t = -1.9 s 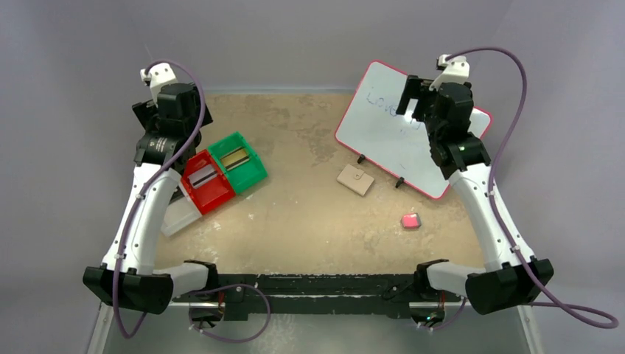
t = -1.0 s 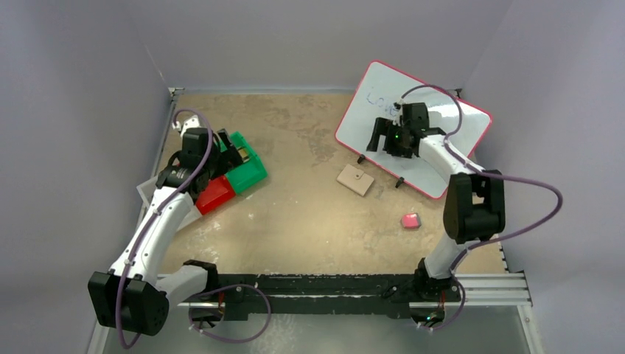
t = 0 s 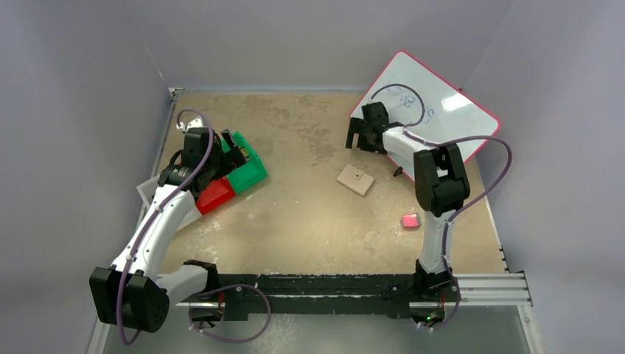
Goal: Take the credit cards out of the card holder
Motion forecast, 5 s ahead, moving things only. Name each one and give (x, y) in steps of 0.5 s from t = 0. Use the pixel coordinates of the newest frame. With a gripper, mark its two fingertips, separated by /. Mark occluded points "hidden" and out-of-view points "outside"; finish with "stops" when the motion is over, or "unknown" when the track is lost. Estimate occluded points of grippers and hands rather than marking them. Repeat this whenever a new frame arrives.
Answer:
red-framed whiteboard: (424, 119) (443, 116) (457, 114) stops
joined white, red and green bins: (205, 183) (205, 183) (205, 183) (205, 183) (206, 183) (217, 180) (243, 174) (262, 170) (269, 169) stops
robot's left gripper: (220, 171)/(244, 156) (221, 172)/(245, 158) (227, 173)/(250, 159) (233, 158)/(256, 144) (243, 154)/(264, 143) (260, 149)/(279, 141) (290, 151)/(310, 145) (318, 153)/(337, 148) (319, 149)/(340, 145) (282, 139)/(304, 132) (278, 166)/(300, 161)
robot's right gripper: (350, 142)/(374, 146) (376, 131)/(399, 138) (387, 135)/(410, 143) (387, 130)/(410, 139) (382, 122)/(405, 129) (377, 144)/(400, 150) (375, 160)/(398, 166) (370, 169)/(390, 173) (357, 159)/(375, 159) (346, 164)/(365, 161) (351, 170)/(367, 169)

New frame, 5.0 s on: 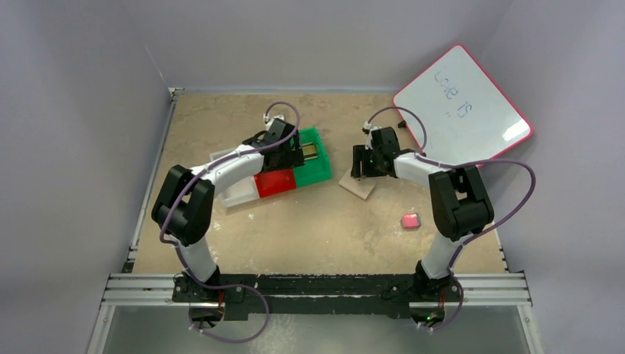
joined white, red and green bins: (271, 168) (275, 168) (285, 169) (298, 170) (301, 170) (302, 170) (305, 170) stops
beige card holder: (357, 184) (364, 199) (361, 206) (356, 210) (355, 211) (355, 211) (351, 211) (348, 212) (345, 213) (339, 216) (309, 230)
robot's left gripper: (279, 167)/(301, 162) (294, 173)/(314, 170) (310, 175)/(326, 174) (323, 175)/(334, 175) (318, 171)/(334, 168) (320, 173)/(333, 169) (324, 177)/(335, 177) (323, 172)/(337, 175) (311, 162)/(330, 162) (277, 176)/(297, 172) (274, 209)/(291, 205)
robot's right gripper: (352, 171)/(367, 170) (359, 185)/(372, 186) (356, 201)/(369, 203) (355, 209)/(368, 211) (354, 209)/(366, 212) (354, 209)/(366, 212) (353, 212)/(365, 214) (348, 216)/(361, 218) (348, 196)/(363, 200) (341, 212)/(350, 212) (306, 227)/(314, 225)

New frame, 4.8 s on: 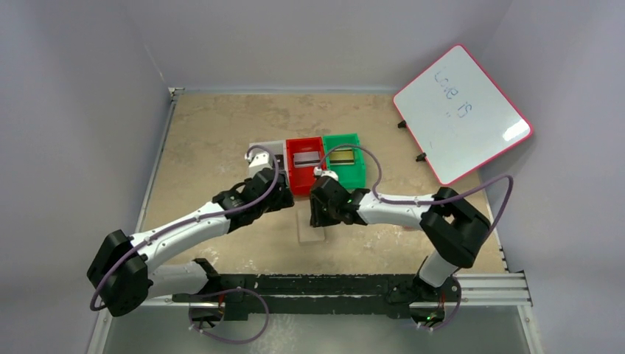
beige card holder: (311, 226) (305, 238) (307, 241) (308, 241) (308, 241) (308, 241) (308, 241) (307, 240) (307, 236) (309, 229) (317, 227)
robot's left gripper: (274, 199)/(292, 195) (283, 222)/(298, 219) (293, 225)/(302, 223) (285, 224)/(297, 222) (281, 225)/(293, 222) (269, 215)/(282, 210) (263, 215)/(276, 209) (258, 212)/(278, 202) (258, 214)/(278, 202) (259, 212)/(276, 202) (272, 210)/(281, 206)
robot's right gripper: (310, 222)/(319, 221) (304, 232)/(311, 230) (312, 230)/(313, 230) (319, 221)/(329, 221) (309, 220)/(323, 216) (306, 232)/(321, 227) (316, 229)/(324, 227) (317, 226)/(317, 226) (310, 211)/(310, 211) (315, 206)/(315, 206) (347, 222)/(347, 222)

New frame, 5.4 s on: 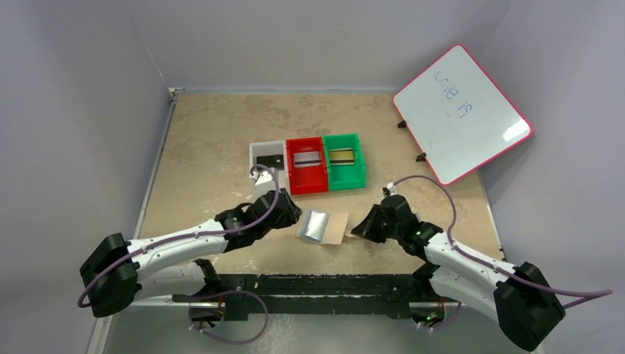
robot's left gripper: (297, 211)/(301, 210) (319, 211)/(324, 210) (327, 220)/(332, 219) (331, 226)/(335, 226) (328, 224)/(332, 224) (310, 213)/(320, 212) (299, 231)/(311, 229) (302, 234)/(313, 232) (307, 234)/(318, 232) (314, 232)/(325, 231) (327, 238)/(338, 237)
robot's right gripper: (352, 231)/(352, 231) (352, 226)/(352, 226) (347, 218)/(352, 219) (342, 220)/(350, 222) (342, 216)/(348, 217) (335, 218)/(335, 218) stops

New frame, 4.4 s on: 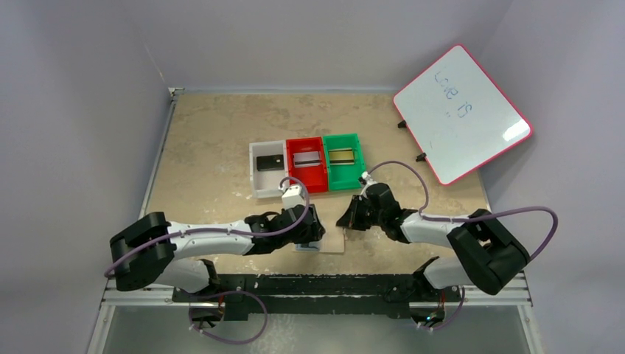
robot's left gripper: (312, 231)/(324, 230) (327, 236)/(337, 235) (336, 240)/(345, 240) (335, 242)/(343, 242) (311, 219)/(325, 217) (299, 223)/(312, 220) (311, 229)/(320, 227) (313, 233)/(321, 232) stops
robot's right gripper: (336, 223)/(336, 223) (336, 221)/(338, 222) (343, 211)/(344, 211) (336, 220)/(336, 220) (337, 221)/(339, 222) (327, 230)/(329, 230) stops

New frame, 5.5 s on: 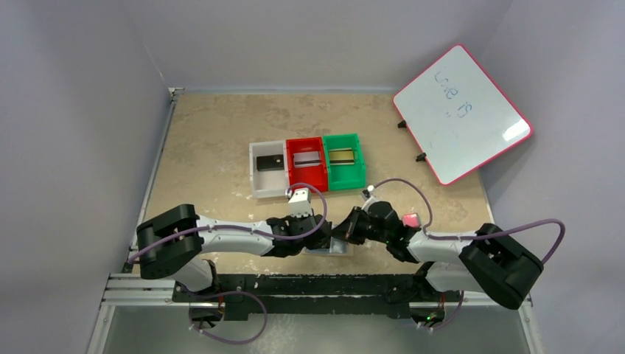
black credit card: (321, 238) (326, 237) (328, 237) (330, 233) (331, 234) (331, 235) (331, 234) (332, 227) (333, 208) (323, 185) (309, 169)
robot's left gripper: (315, 232)/(317, 232) (315, 231)/(317, 231) (316, 231)/(317, 231) (315, 231)/(320, 231) (320, 233)/(325, 233) (325, 236)/(327, 236) (325, 235)/(326, 235) (317, 234)/(325, 233) (294, 211)/(310, 208) (241, 192)/(262, 180) (220, 183)/(239, 169)
robot's right gripper: (328, 233)/(328, 233) (334, 232)/(334, 232) (331, 234)/(332, 235) (334, 230)/(334, 230) (336, 233)/(336, 233) (335, 233)/(336, 234) (334, 234)/(334, 234) (335, 228)/(335, 228) (338, 208)/(338, 208) (327, 187)/(327, 187) (309, 163)/(309, 163)

